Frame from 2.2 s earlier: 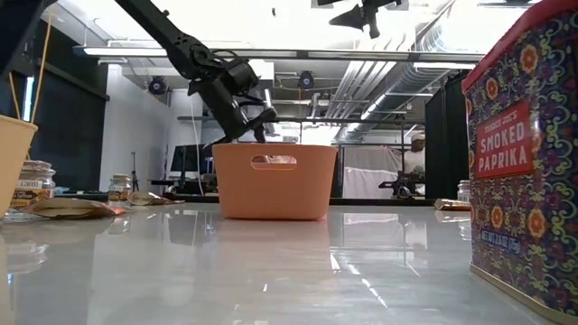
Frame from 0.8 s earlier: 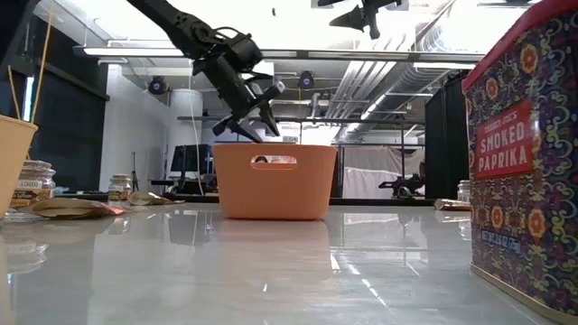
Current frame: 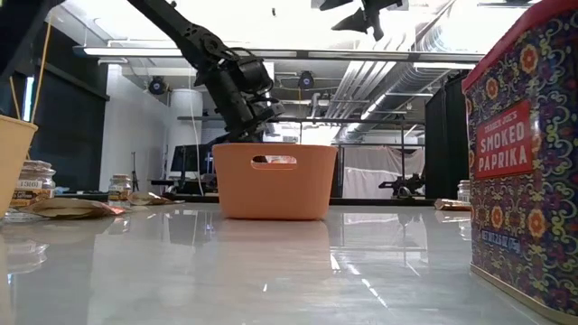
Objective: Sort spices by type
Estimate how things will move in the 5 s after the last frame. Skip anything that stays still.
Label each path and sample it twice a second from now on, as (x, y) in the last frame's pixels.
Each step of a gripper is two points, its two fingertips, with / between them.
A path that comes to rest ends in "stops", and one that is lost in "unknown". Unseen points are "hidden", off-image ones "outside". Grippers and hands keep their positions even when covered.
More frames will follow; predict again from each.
smoked paprika tin: (526, 161) (526, 161) (526, 161) (526, 161) (526, 161) (526, 161) (527, 163) (529, 168) (432, 180) (366, 186) (359, 186)
robot's left gripper: (262, 166)/(262, 166) (261, 171)/(261, 171) (249, 175)/(249, 175) (248, 140)/(248, 140) (242, 60)/(242, 60) outside outside outside outside outside (261, 40)/(261, 40)
robot's right gripper: (319, 10)/(329, 27) (319, 10)/(329, 27) (319, 10)/(329, 27) (319, 11)/(329, 28) (318, 2)/(321, 22) outside outside (560, 87)/(560, 87) (415, 151)/(414, 151) (358, 163)/(358, 163) (357, 133)/(357, 133)

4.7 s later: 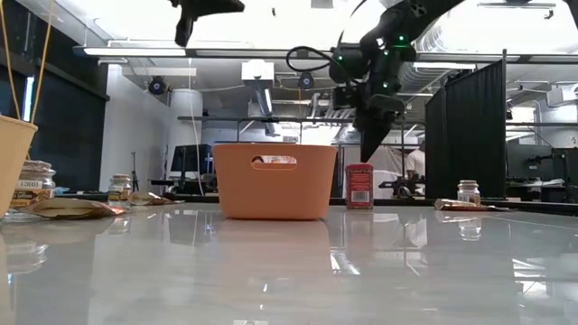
smoked paprika tin: (359, 186) (359, 186) (359, 186) (359, 186) (355, 186) (343, 186) (334, 186) (334, 186) (332, 186) (323, 186) hidden
robot's left gripper: (246, 13)/(246, 13) (278, 65)/(278, 65) (348, 105)/(355, 92) (349, 118)/(361, 100) (281, 69)/(286, 51) (273, 84)/(279, 62) (269, 89)/(274, 66) (277, 100)/(277, 87) (264, 111)/(264, 100) (261, 114)/(261, 105) (275, 102)/(278, 92)
robot's right gripper: (364, 162)/(364, 162) (360, 84)/(360, 84) (380, 37)/(380, 37) (403, 72)/(403, 72) (390, 165)/(390, 165) (361, 184)/(361, 184) (346, 170)/(346, 170) (361, 161)/(361, 161) (335, 169)/(335, 169) (325, 169)/(325, 169) (310, 143)/(310, 143)

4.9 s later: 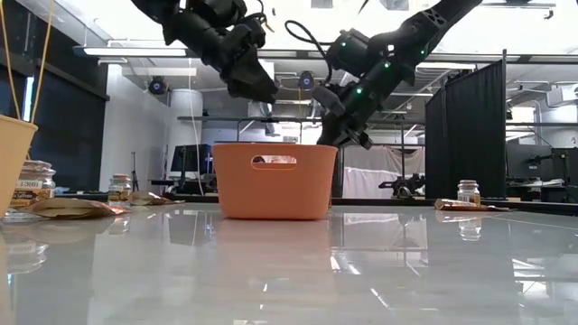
robot's left gripper: (274, 102)/(276, 93) (296, 117)/(310, 103) (328, 131)/(334, 127) (324, 160)/(324, 160) (295, 168)/(295, 168) (252, 165)/(252, 165) (226, 153)/(226, 153) (217, 122)/(217, 122) (222, 140)/(235, 132) (217, 155)/(241, 146) (213, 163)/(238, 156)
robot's right gripper: (311, 157)/(311, 157) (362, 91)/(362, 91) (391, 85)/(391, 85) (391, 85)/(391, 85) (391, 85)/(391, 85) (392, 86)/(392, 86) (392, 86)/(392, 86) (393, 86)/(393, 86) (393, 87)/(393, 87) (398, 90)/(398, 90) (397, 90)/(397, 90)

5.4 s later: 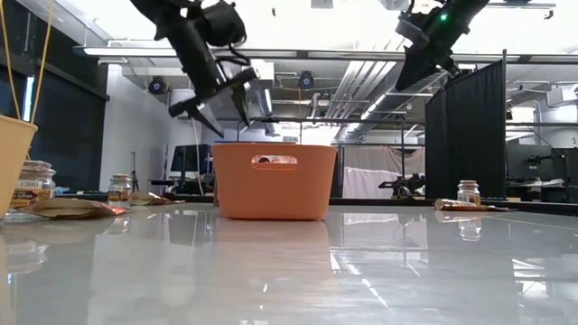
robot's left gripper: (224, 136)/(247, 126) (221, 146)/(248, 136) (229, 143)/(258, 129) (205, 151)/(238, 148) (216, 152)/(249, 152) (209, 166)/(243, 166) (215, 167)/(248, 166) (211, 171)/(244, 171) (215, 171)/(248, 170) (216, 171)/(249, 170) (228, 169)/(260, 166)

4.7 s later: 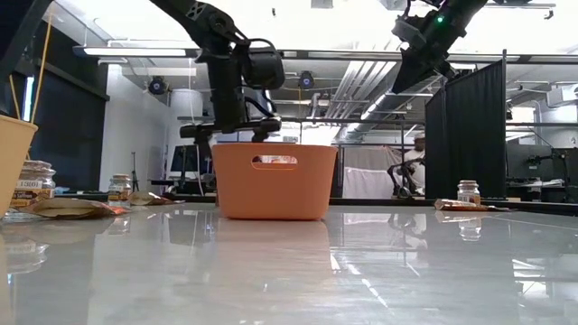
smoked paprika tin: (230, 185) hidden hidden hidden hidden hidden (276, 102) (282, 135) (275, 163) hidden hidden
robot's left gripper: (221, 171)/(253, 169) (228, 169)/(259, 167) (226, 181)/(257, 182) (231, 186)/(261, 187) (224, 186)/(251, 189) (227, 175)/(243, 177) (279, 92)/(292, 84) (276, 146)/(290, 141) (270, 160)/(291, 153) (258, 87)/(272, 79) (207, 57)/(208, 56)
robot's right gripper: (394, 93)/(394, 93) (393, 93)/(393, 93) (393, 93)/(393, 93) (391, 91)/(391, 91) (391, 91)/(391, 91) (391, 91)/(391, 91) (386, 92)/(386, 92) (381, 105)/(381, 105) (380, 104)/(380, 104) (330, 81)/(330, 81) (291, 122)/(291, 122)

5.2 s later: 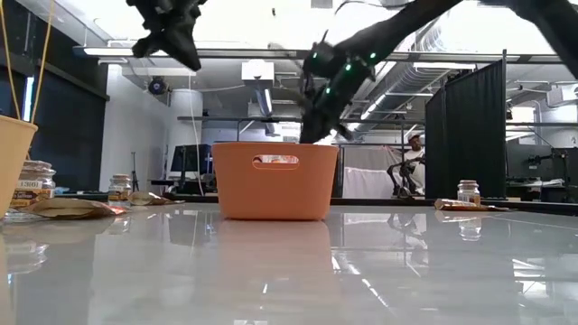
robot's left gripper: (196, 71)/(198, 70) (170, 105)/(170, 105) (182, 87)/(182, 87) (200, 75)/(200, 75) (204, 76)/(204, 76) (203, 78)/(203, 78) (218, 62)/(218, 62) (224, 41)/(224, 41) (206, 49)/(206, 49) stops
robot's right gripper: (299, 152)/(299, 152) (294, 171)/(294, 171) (283, 164)/(283, 164) (299, 169)/(299, 169) (286, 172)/(286, 172) (291, 159)/(291, 159) (352, 76)/(352, 76) (397, 72)/(397, 72) (379, 72)/(379, 72) stops

